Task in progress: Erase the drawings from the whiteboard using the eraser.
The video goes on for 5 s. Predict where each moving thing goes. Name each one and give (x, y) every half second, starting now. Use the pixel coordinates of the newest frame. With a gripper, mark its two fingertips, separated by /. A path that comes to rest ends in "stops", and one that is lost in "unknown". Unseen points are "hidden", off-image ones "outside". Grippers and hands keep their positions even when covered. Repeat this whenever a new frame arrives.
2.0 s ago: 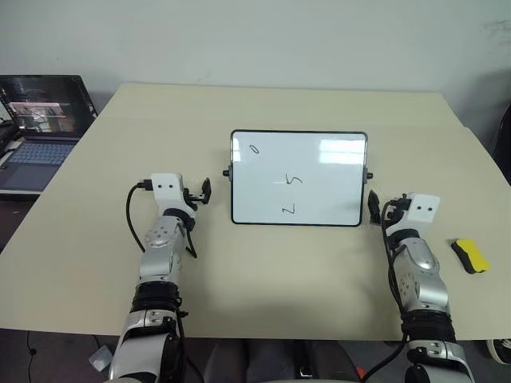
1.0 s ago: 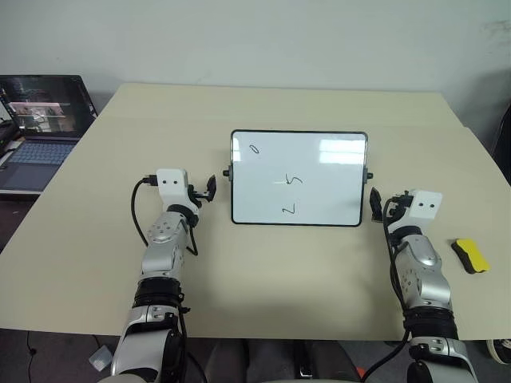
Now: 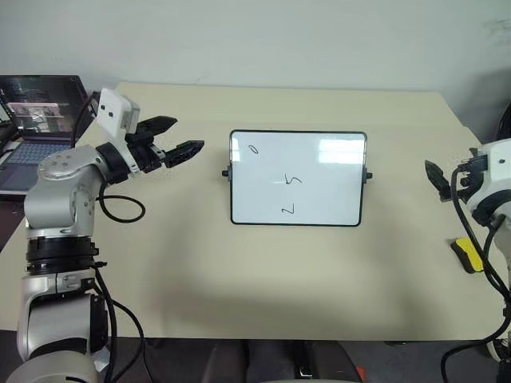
yellow and black eraser: (470, 255) (471, 256) (472, 258) (472, 258) (472, 258) (472, 258) (472, 258) (473, 256) (473, 250) (470, 233) (454, 244)
left gripper: (204, 142)/(177, 120) (196, 155)/(179, 125) (190, 163)/(178, 132) (188, 164)/(176, 134) stops
right gripper: (425, 160)/(469, 148) (428, 166)/(471, 149) (451, 195)/(490, 177) (469, 241)/(505, 219) (464, 256)/(502, 230) (465, 255)/(503, 230) (464, 256)/(499, 232) (473, 258)/(487, 251) (477, 251)/(487, 245) (473, 234)/(483, 229) (454, 244)/(466, 237)

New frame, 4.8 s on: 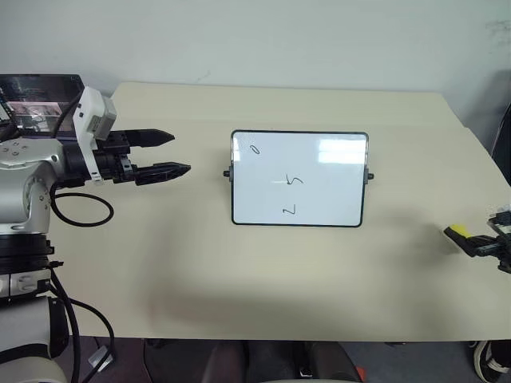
yellow and black eraser: (463, 240) (442, 250) (442, 250) (442, 250) (442, 245) (439, 222) (436, 199) (352, 156) (265, 143) (258, 147) hidden
left gripper: (191, 167)/(175, 137) (191, 166)/(175, 136) (190, 168)/(174, 138) (190, 170)/(173, 140) (189, 171)/(172, 141) (186, 171)/(169, 141) (184, 171)/(167, 141) (181, 171)/(163, 141) stops
right gripper: (465, 240)/(474, 234) (439, 250)/(454, 242) (438, 249)/(454, 241) (437, 249)/(454, 241) (431, 248)/(451, 239) (433, 226)/(449, 216) (434, 204)/(447, 193) (350, 165)/(361, 149) (264, 153)/(271, 133) (258, 157)/(261, 137) (258, 152)/(262, 132)

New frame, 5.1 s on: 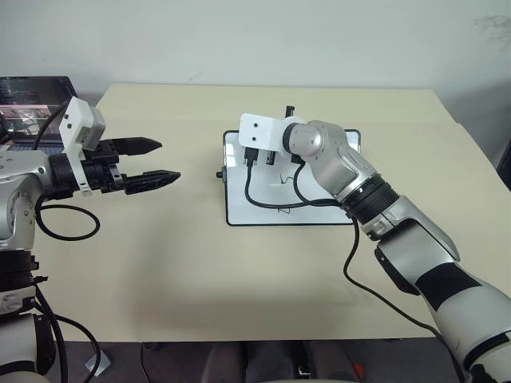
yellow and black eraser: hidden hidden hidden hidden hidden hidden hidden hidden (242, 101) (337, 120) (418, 134)
left gripper: (181, 174)/(162, 145) (181, 173)/(162, 144) (180, 171)/(161, 142) (180, 169)/(161, 139) (180, 167)/(161, 137) (180, 167)/(161, 136) (180, 166)/(161, 136) (182, 165)/(163, 134) (183, 164)/(164, 133) (184, 168)/(167, 136) (181, 172)/(166, 139)
right gripper: (259, 151)/(262, 131) (254, 171)/(256, 151) (255, 175)/(256, 155) (268, 156)/(269, 136) (259, 164)/(260, 144) (247, 183)/(248, 163) (261, 155)/(263, 135) (248, 164)/(249, 144) (242, 124)/(248, 103) (333, 129)/(347, 115) (412, 142)/(429, 133)

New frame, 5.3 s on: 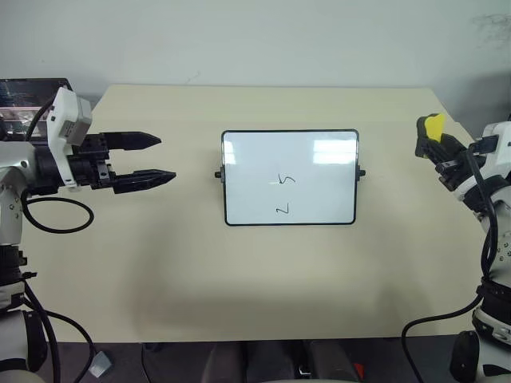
yellow and black eraser: (430, 135) (376, 143) (304, 151) (299, 162) (294, 170) (293, 186) (306, 166) (306, 138) (408, 102) (401, 118) (341, 154)
left gripper: (176, 174)/(161, 140) (175, 176)/(160, 144) (177, 177)/(161, 145) (179, 175)/(163, 144) (180, 175)/(163, 144) (180, 175)/(164, 143) (182, 174)/(166, 142) (183, 174)/(166, 142) (185, 172)/(168, 140) (186, 172)/(170, 141) (188, 174)/(172, 143)
right gripper: (424, 142)/(442, 133) (371, 150)/(385, 138) (301, 159)/(311, 142) (298, 171)/(304, 152) (292, 179)/(296, 159) (290, 195)/(292, 175) (303, 176)/(305, 156) (306, 149)/(312, 130) (405, 112)/(421, 98) (397, 127)/(411, 113) (337, 163)/(344, 146)

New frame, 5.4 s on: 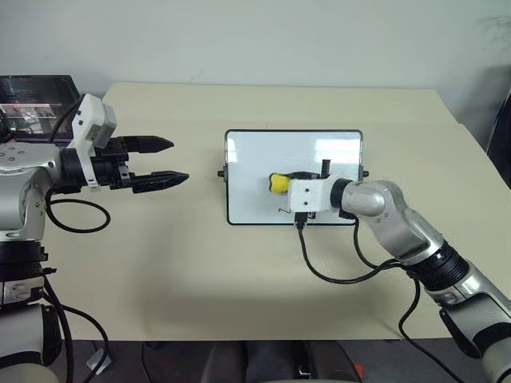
yellow and black eraser: (289, 184) (290, 189) (288, 200) (288, 216) (293, 201) (282, 201) (280, 219) (338, 125) (412, 177) (441, 236) (443, 238)
left gripper: (189, 176)/(174, 144) (191, 176)/(176, 145) (191, 175)/(176, 143) (191, 173)/(176, 141) (191, 170)/(175, 138) (192, 172)/(176, 140) (192, 172)/(176, 141) (192, 174)/(176, 143) (191, 174)/(175, 143) (190, 174)/(175, 144) (178, 136)/(148, 116)
right gripper: (286, 194)/(287, 174) (286, 199)/(284, 179) (285, 211)/(281, 192) (285, 228)/(281, 208) (289, 212)/(287, 193) (279, 211)/(275, 192) (277, 230)/(273, 210) (331, 136)/(347, 120) (406, 181)/(423, 170) (434, 232)/(450, 226) (417, 167)/(459, 156)

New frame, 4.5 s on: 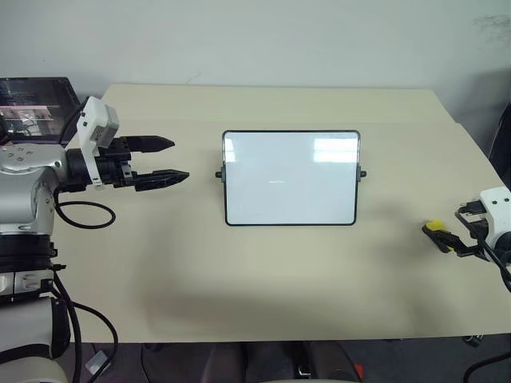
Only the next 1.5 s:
left gripper: (190, 174)/(175, 144) (178, 136)/(148, 116) (183, 144)/(151, 142) (192, 162)/(159, 166)
right gripper: (434, 232)/(450, 226) (417, 167)/(459, 156) (387, 168)/(422, 165) (371, 171)/(405, 169)

